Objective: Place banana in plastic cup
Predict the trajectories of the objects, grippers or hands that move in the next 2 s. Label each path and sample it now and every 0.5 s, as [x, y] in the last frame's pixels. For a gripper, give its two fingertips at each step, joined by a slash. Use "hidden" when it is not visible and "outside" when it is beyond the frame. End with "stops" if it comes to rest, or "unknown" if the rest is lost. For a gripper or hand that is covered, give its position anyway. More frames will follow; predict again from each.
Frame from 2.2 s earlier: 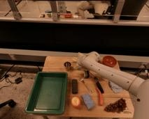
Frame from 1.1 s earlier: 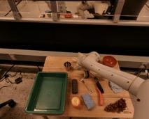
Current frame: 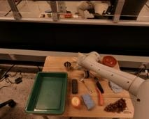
robot's right gripper: [74, 66]/[78, 53] [74, 66]/[78, 53] [74, 64]/[78, 51] [75, 64]/[80, 50] [78, 62]/[83, 49]

